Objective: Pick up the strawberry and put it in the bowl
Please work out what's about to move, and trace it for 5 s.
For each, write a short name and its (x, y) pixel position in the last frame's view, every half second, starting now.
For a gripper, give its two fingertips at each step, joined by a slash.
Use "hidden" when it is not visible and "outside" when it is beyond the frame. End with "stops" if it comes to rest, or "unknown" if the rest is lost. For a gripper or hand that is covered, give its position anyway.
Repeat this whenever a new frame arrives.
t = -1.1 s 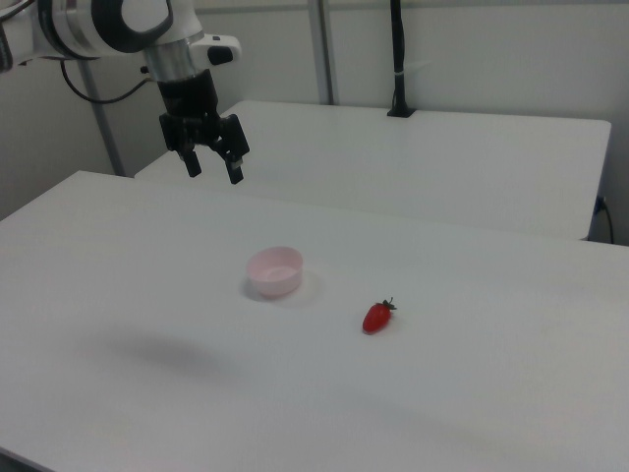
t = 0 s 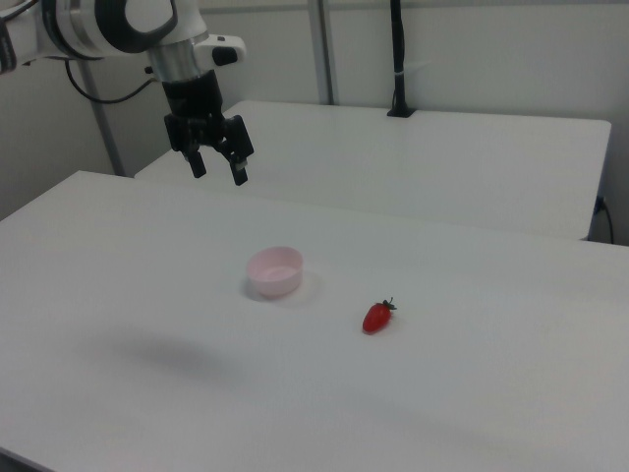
red strawberry: (378, 317) (378, 317) (378, 317) (378, 317) (378, 317) (378, 317) (361, 293) (343, 267) (302, 257) (274, 257) (269, 270)
gripper: (242, 183)/(204, 176) (278, 211)/(241, 201) (341, 241)/(305, 227) (379, 280)/(345, 265) (394, 301)/(362, 286) (397, 317)/(369, 303) (390, 322)/(374, 314) (360, 277)/(346, 268) (291, 244)/(278, 236) (290, 256)/(274, 246) (272, 229)/(241, 218)

